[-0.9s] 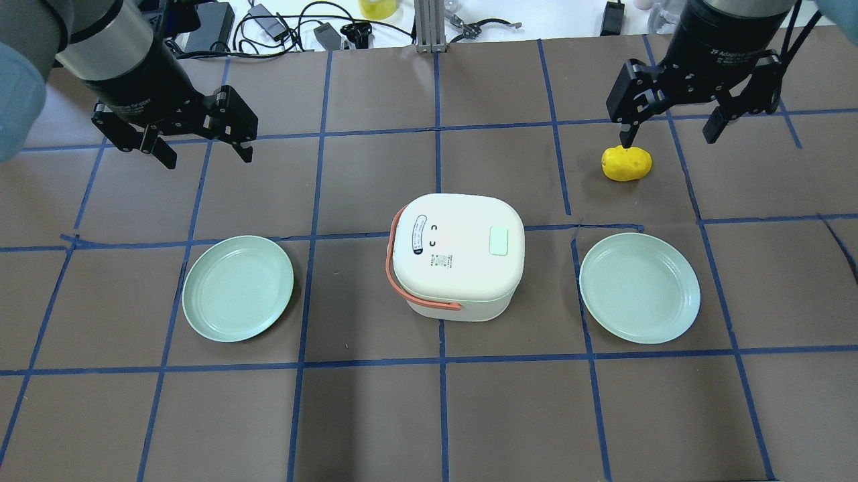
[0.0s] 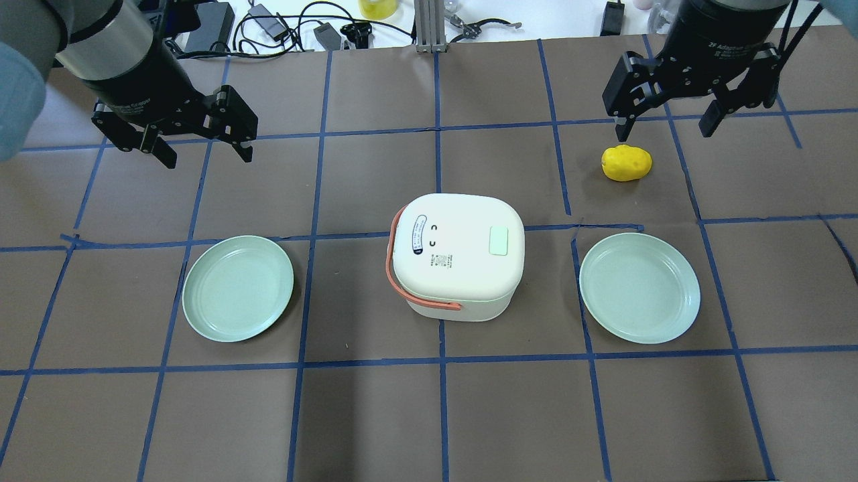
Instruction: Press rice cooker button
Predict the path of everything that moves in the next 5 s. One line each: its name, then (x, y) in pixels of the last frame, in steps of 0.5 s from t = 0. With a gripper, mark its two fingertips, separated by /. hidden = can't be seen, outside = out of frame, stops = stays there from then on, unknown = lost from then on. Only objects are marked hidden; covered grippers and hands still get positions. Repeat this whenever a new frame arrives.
robot's right gripper: (623, 135)/(700, 131) (609, 135)/(684, 134) (606, 141)/(681, 141) (605, 144)/(680, 144) (587, 158)/(642, 163) (565, 179)/(567, 179) (526, 200)/(526, 200) (511, 219)/(511, 219) (507, 234)/(507, 234) (504, 237)/(504, 237) (500, 239)/(500, 239)

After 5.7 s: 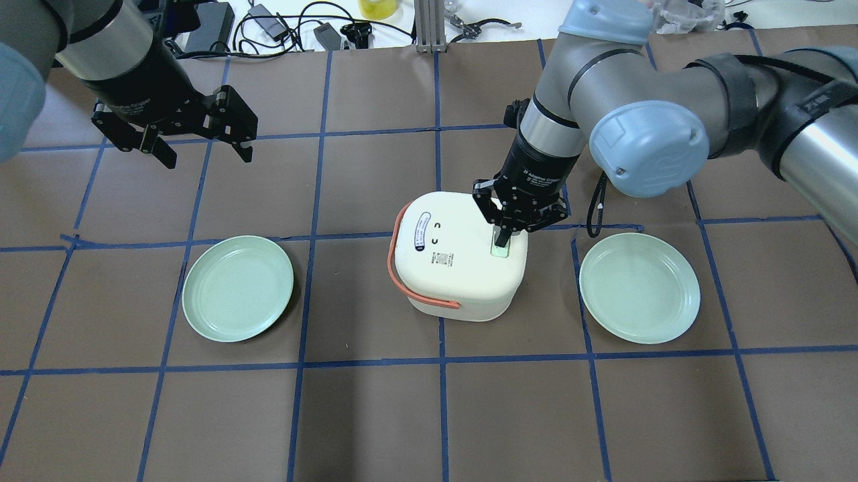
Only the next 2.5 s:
robot's right gripper: (501, 241)/(501, 241) (499, 194)/(513, 199) (536, 142)/(602, 152) (599, 137)/(670, 137) (613, 144)/(689, 144) (613, 144)/(689, 144)

